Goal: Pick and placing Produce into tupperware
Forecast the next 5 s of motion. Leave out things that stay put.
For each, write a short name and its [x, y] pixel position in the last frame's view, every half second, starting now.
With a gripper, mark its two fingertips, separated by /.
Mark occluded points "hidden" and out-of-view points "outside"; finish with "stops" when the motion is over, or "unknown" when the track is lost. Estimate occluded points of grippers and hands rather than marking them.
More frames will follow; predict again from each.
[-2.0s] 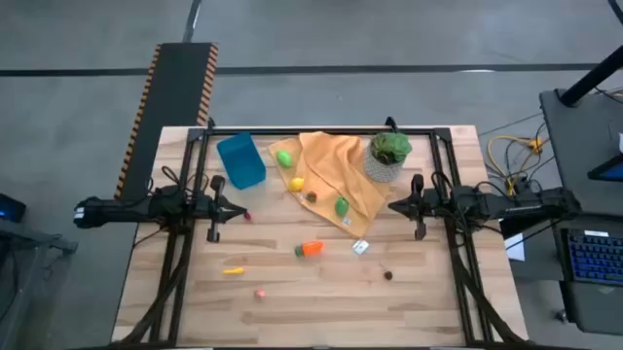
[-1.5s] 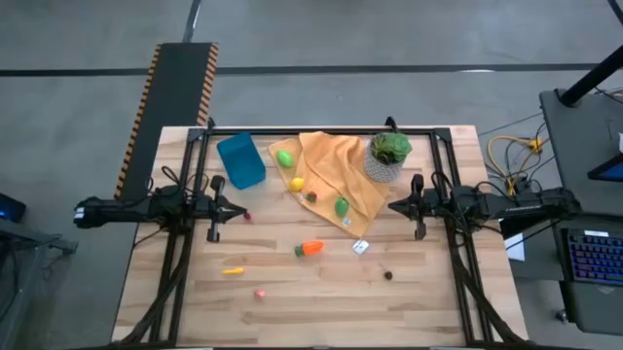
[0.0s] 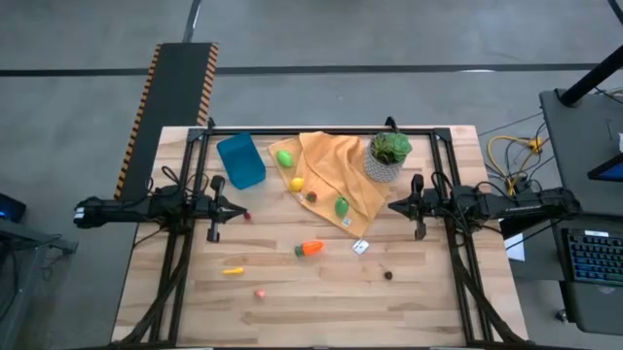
robot's left gripper: [248, 213]/[248, 213] [248, 213]/[248, 213] [248, 213]/[248, 213] [248, 213]/[248, 213] [248, 213]/[248, 213] [248, 213]/[248, 213] [248, 209]/[248, 209] [248, 208]/[248, 208] [248, 207]/[248, 207] [248, 195]/[249, 205] [248, 191]/[249, 204]
robot's right gripper: [388, 206]/[388, 206] [388, 206]/[388, 206] [388, 206]/[388, 206] [388, 206]/[388, 206] [388, 206]/[388, 206] [388, 206]/[388, 206] [388, 206]/[388, 206] [388, 206]/[388, 206] [388, 205]/[388, 205] [389, 210]/[388, 198] [396, 237]/[388, 223]

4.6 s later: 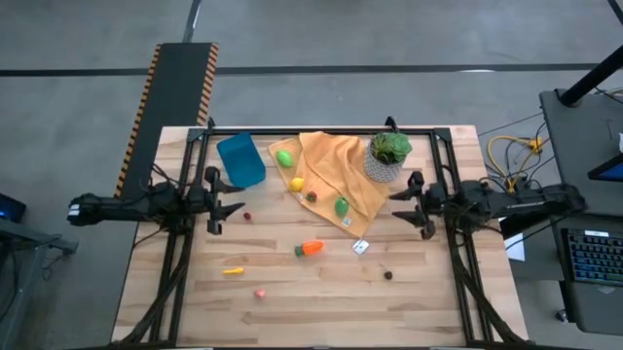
robot's right gripper: [392, 213]/[388, 199] [391, 238]/[385, 224] [390, 257]/[393, 244] [392, 270]/[401, 259] [389, 273]/[400, 265] [385, 277]/[396, 269] [385, 278]/[395, 270] [384, 279]/[391, 273] [385, 278]/[389, 274] [370, 268]/[374, 264] [357, 240]/[361, 236]

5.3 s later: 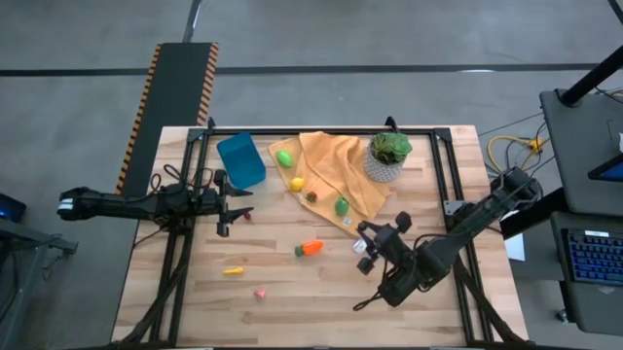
dark cherry: [362, 227] [335, 230] [303, 226] [295, 221] [294, 221] [294, 222] [295, 223] [295, 224] [294, 224] [294, 224] [291, 255]
robot's left gripper: [255, 196]/[256, 209] [255, 196]/[256, 209] [254, 203]/[251, 216] [263, 205]/[261, 217] [284, 210]/[280, 223] [289, 208]/[285, 222] [293, 208]/[290, 222] [296, 210]/[293, 223] [295, 216]/[295, 216] stops
robot's right gripper: [358, 227]/[362, 222] [330, 230]/[333, 225] [297, 225]/[299, 219] [293, 222]/[294, 217] [293, 224]/[294, 218] [293, 224]/[294, 218] [293, 226]/[294, 220] stops

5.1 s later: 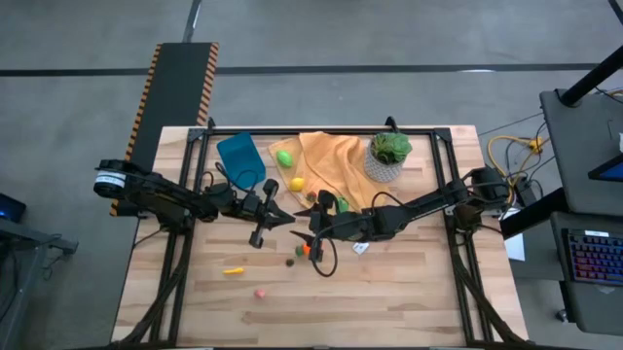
dark cherry: [290, 262] [283, 277] [275, 292] [270, 304] stops
robot's left gripper: [295, 219]/[295, 219] [295, 219]/[295, 219] [293, 218]/[293, 218] [291, 217]/[291, 217] [287, 217]/[287, 217] [279, 219]/[275, 231] [279, 216]/[271, 235] [280, 217]/[272, 236] [281, 218]/[273, 237] [280, 232]/[272, 249] [273, 262]/[261, 280]
robot's right gripper: [292, 230]/[295, 215] [293, 230]/[296, 215] [299, 235]/[302, 219] [327, 244]/[330, 229] [342, 222]/[352, 209] [343, 230]/[354, 218] [338, 252]/[344, 237] [335, 296]/[330, 279] [376, 255]/[372, 242] [375, 248]/[372, 234] [371, 229]/[372, 215]

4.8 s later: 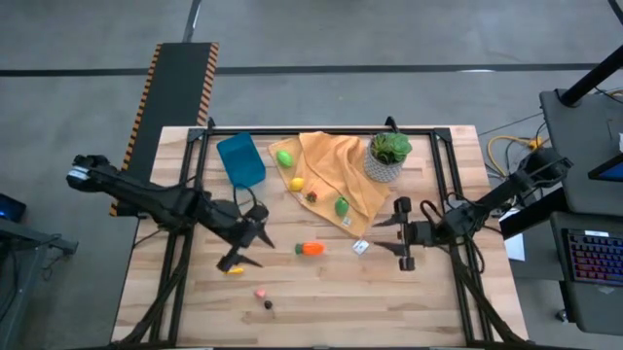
dark cherry: [268, 304] hidden hidden hidden hidden hidden hidden hidden hidden [285, 270] [264, 214]
robot's left gripper: [273, 248]/[262, 266] [274, 280]/[261, 296] [275, 296]/[262, 311] [275, 295]/[263, 310] [276, 297]/[264, 311] [278, 299]/[266, 313] [275, 303]/[269, 309] [274, 304]/[270, 309] [279, 303]/[275, 308] [289, 265]/[286, 272] [270, 204]/[270, 210]
robot's right gripper: [372, 240]/[372, 226] [371, 227]/[372, 213] stops

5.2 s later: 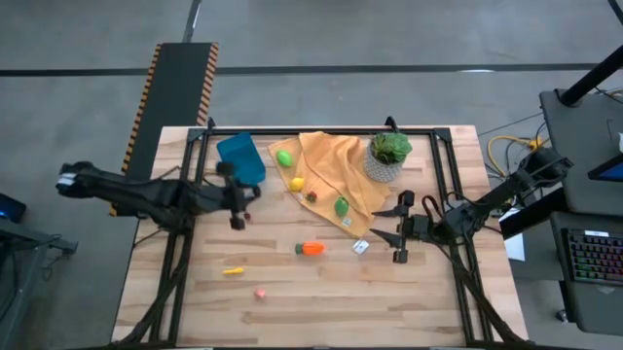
dark cherry: [256, 192] [238, 167] hidden hidden hidden hidden hidden hidden hidden hidden hidden
robot's left gripper: [257, 185]/[259, 191] [239, 163]/[242, 167] [239, 164]/[243, 167] [241, 168]/[245, 172] [242, 167]/[248, 173] [256, 168]/[261, 175] [265, 185]/[264, 195] [257, 196]/[256, 205] [253, 211]/[251, 220] stops

